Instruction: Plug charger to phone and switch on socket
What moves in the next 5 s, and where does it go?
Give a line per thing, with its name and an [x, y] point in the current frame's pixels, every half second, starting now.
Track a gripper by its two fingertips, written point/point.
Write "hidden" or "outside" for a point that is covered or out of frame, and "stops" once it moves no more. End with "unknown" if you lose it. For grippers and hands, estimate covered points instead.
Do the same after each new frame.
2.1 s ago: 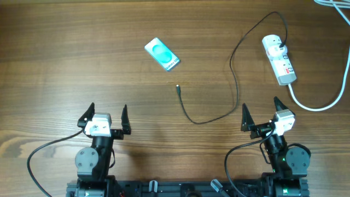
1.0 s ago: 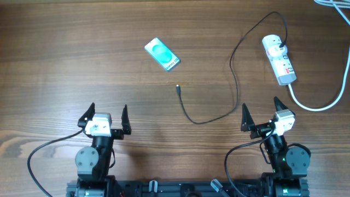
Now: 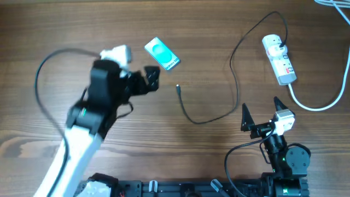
robot's left gripper: [131, 74]/[157, 70] [151, 54]/[175, 47] [149, 48]/[172, 32] [153, 63]/[171, 49] [150, 70]/[167, 55] [140, 76]/[160, 64] [160, 67]/[177, 53] [154, 70]/[172, 58] [152, 62]/[170, 50] [152, 64]/[167, 55] [153, 64]/[165, 57]

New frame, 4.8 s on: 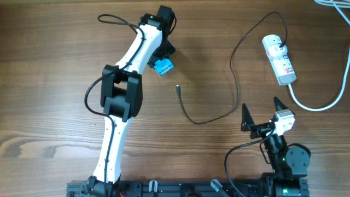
phone with turquoise screen: [157, 59] [157, 59] [155, 60] [150, 61] [149, 63] [153, 66] [153, 64] [151, 63] [159, 63] [168, 65] [173, 65]
robot's left gripper: [152, 65]/[166, 56] [153, 64]/[165, 57] [150, 67]/[161, 59] [149, 63]/[161, 53] [153, 72]/[163, 59] [154, 76]/[164, 62] [154, 74]/[164, 60] [150, 72]/[161, 59] [159, 73]/[169, 60] [167, 72]/[177, 60] [174, 74]/[184, 62]
robot's right gripper: [244, 104]/[274, 98] [244, 104]/[274, 98] [244, 104]/[274, 98] [244, 104]/[274, 98] [244, 104]/[274, 98] [244, 104]/[274, 98] [243, 104]/[264, 100] [226, 97]/[236, 106] [173, 73]/[190, 79] [174, 67]/[186, 75] [177, 67]/[182, 71]

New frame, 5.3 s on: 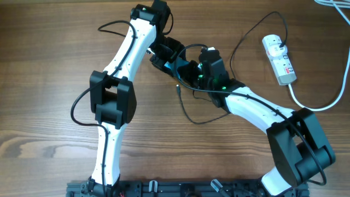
phone with turquoise screen: [176, 66] [180, 54] [174, 49] [164, 49] [156, 47] [150, 46] [143, 52] [133, 61] [131, 63] [128, 63] [129, 65]
robot's left gripper: [174, 74]/[184, 62] [139, 54]/[156, 30] [151, 61]/[170, 49] [158, 57]/[165, 50] [155, 46]/[155, 38] [153, 42]/[153, 39] [146, 41]/[146, 40] [141, 61]/[140, 60] [132, 60]/[132, 59] stops
robot's right gripper: [179, 69]/[180, 70] [183, 55]/[183, 56] [188, 46]/[189, 46] [174, 47]/[174, 48] [157, 52]/[158, 53] [156, 50]/[156, 50] [173, 34]/[179, 48] [188, 67]/[204, 71] [178, 83]/[190, 82] [176, 93]/[184, 92] [179, 95]/[179, 95]

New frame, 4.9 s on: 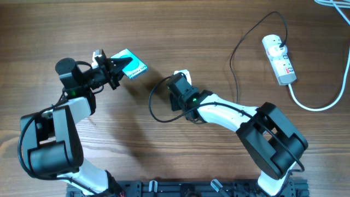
phone with turquoise screen: [129, 63] [131, 71] [128, 74] [116, 74] [113, 75] [111, 75] [108, 76] [109, 76] [109, 76] [115, 78] [127, 78]
black charger cable plug: [178, 90] [177, 92] [175, 93] [173, 94] [172, 95] [170, 96] [168, 98] [167, 98] [167, 99] [162, 104] [155, 109]
robot's left gripper: [132, 61]/[132, 60] [136, 71]/[136, 71] [135, 72]/[135, 71] [115, 72]/[115, 72] [115, 72]/[115, 72] [129, 73]/[129, 73] [111, 73]/[111, 73] [112, 73]/[112, 73] [112, 73]/[112, 73] [112, 73]/[112, 73] [139, 78]/[139, 77]
robot's right gripper: [178, 96]/[180, 95] [176, 97]/[176, 97] [174, 97]/[187, 93] [171, 100]/[178, 97] [173, 95]/[174, 95] [169, 99]/[172, 97] [159, 100]/[181, 91] [163, 106]/[176, 95] [168, 102]/[169, 101] [167, 108]/[168, 108] [157, 112]/[157, 112]

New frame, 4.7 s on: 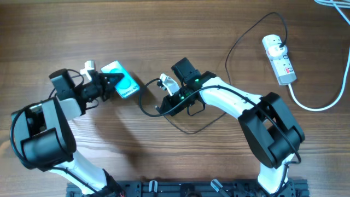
phone with turquoise screen: [120, 79] [134, 77] [135, 72] [135, 68] [136, 67] [136, 66] [135, 65] [135, 65] [134, 64] [134, 63] [133, 60]
black charger cable plug: [159, 109] [153, 109] [151, 99] [150, 90] [150, 90] [149, 89] [149, 88] [149, 87] [149, 86] [149, 84] [149, 82]
robot's left gripper: [121, 76]/[121, 76] [140, 77]/[140, 77] [138, 67]/[138, 67] [138, 64]/[138, 64] [140, 63]/[140, 63] [140, 63]/[140, 63] [140, 63]/[140, 62] [139, 62]/[139, 62] [138, 61]/[138, 61] [138, 58]/[138, 58] [135, 56]/[135, 56]
robot's right gripper: [161, 112]/[161, 112] [155, 112]/[155, 112] [154, 95]/[154, 95] [152, 93]/[152, 93] [152, 93]/[152, 93] [151, 92]/[151, 92] [152, 91]/[152, 91] [151, 89]/[151, 89] [151, 87]/[151, 87] [151, 84]/[151, 85] [151, 82]/[151, 83]

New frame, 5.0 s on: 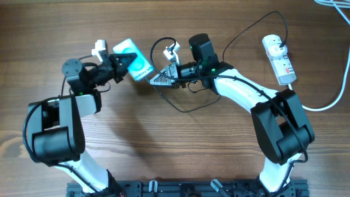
phone with turquoise screen: [133, 60] [126, 56] [127, 55] [128, 54] [128, 54] [128, 54] [128, 54] [128, 54] [128, 54] [132, 56] [147, 67]
black charger cable plug: [149, 82] [146, 76] [146, 75] [146, 74] [146, 73] [146, 74] [146, 73] [145, 73] [146, 73] [149, 74] [161, 86]
robot's left gripper: [135, 56]/[135, 56] [129, 53]/[129, 53] [131, 50]/[131, 50] [131, 50]/[131, 50] [131, 50]/[131, 50] [131, 51]/[131, 50] [131, 51]/[131, 50] [131, 51]/[131, 50] [132, 51]/[132, 50] [133, 51]/[133, 51] [154, 61]/[154, 61]
robot's right gripper: [151, 82]/[151, 83] [149, 78]/[149, 78] [149, 76]/[149, 76] [149, 76]/[149, 76] [148, 75]/[148, 76] [149, 76]/[149, 76] [148, 75]/[148, 75] [148, 75]/[149, 75] [149, 74]/[149, 75] [149, 73]/[149, 74] [145, 65]/[154, 74]

